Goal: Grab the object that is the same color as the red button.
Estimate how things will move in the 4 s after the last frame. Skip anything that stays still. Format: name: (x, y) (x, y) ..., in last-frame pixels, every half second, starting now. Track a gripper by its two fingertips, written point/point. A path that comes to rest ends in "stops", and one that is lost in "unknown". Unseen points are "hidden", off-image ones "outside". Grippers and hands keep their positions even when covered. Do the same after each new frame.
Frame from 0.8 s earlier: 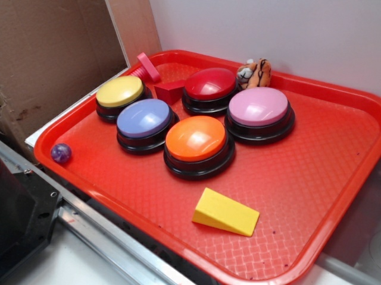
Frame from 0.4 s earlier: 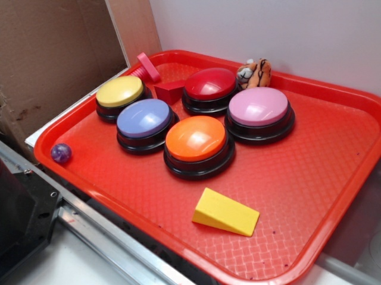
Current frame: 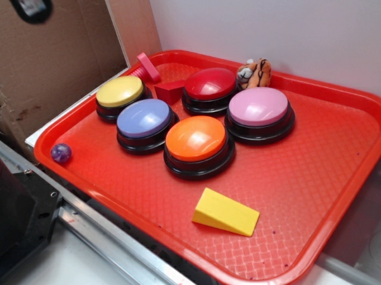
yellow wedge block: (225, 213) (225, 213) (225, 213) (225, 213) (229, 211) (238, 209) (244, 207) (237, 172) (233, 152)
robot's right gripper: outside/(48, 16) (136, 43)/(115, 82) (192, 119)/(145, 160) (219, 168)/(174, 209) (227, 189)/(191, 232) (235, 193)/(205, 234) (238, 190)/(217, 221) (232, 185)/(215, 214) (181, 111)/(183, 138)

